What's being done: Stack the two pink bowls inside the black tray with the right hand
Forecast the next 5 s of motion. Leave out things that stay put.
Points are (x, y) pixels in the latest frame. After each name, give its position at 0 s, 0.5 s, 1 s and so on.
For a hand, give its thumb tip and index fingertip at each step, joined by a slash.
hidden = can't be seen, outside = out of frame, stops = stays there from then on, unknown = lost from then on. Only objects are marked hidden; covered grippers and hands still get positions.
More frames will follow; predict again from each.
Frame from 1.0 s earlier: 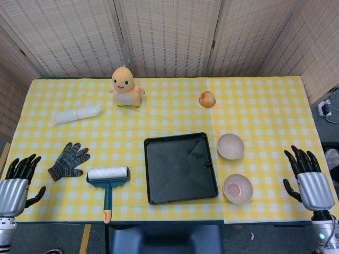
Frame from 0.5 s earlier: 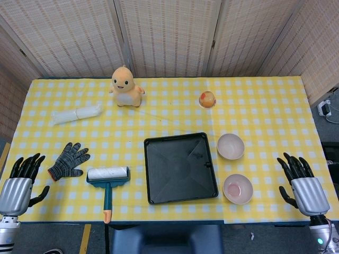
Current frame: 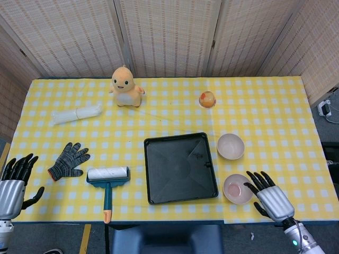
pink bowl: (238, 189) (237, 189) (233, 185) (221, 175) (197, 165) (181, 164) stops
pink bowl: (230, 147) (230, 147) (230, 147) (230, 147) (230, 147) (230, 147) (230, 147) (230, 147) (230, 147) (228, 147) (223, 147)
left robot hand: (43, 187)/(38, 156) (41, 187)/(35, 156) (41, 187)/(35, 156) (41, 187)/(34, 156) (38, 186)/(31, 155) (35, 186)/(27, 155) (36, 187)/(28, 155) (41, 188)/(35, 157) stops
right robot hand: (255, 203)/(244, 184) (246, 204)/(239, 194) (241, 199)/(240, 197) (232, 189)/(231, 185) (208, 177)/(206, 175) (191, 173)/(187, 170) (196, 170)/(186, 156) (229, 163)/(220, 148) (238, 160)/(232, 150) (236, 161)/(232, 153) (231, 160)/(229, 156)

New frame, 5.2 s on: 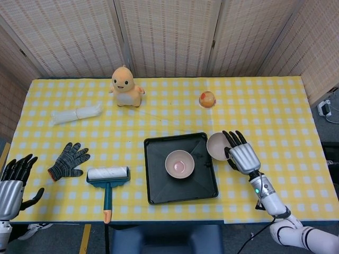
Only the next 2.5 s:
pink bowl: (220, 147) (193, 154) (183, 160) (180, 163) stops
right robot hand: (228, 159)/(228, 157) (204, 165)/(202, 164) (194, 170)/(190, 167) (198, 172)/(188, 159) (233, 172)/(225, 150) (279, 181)/(278, 152)

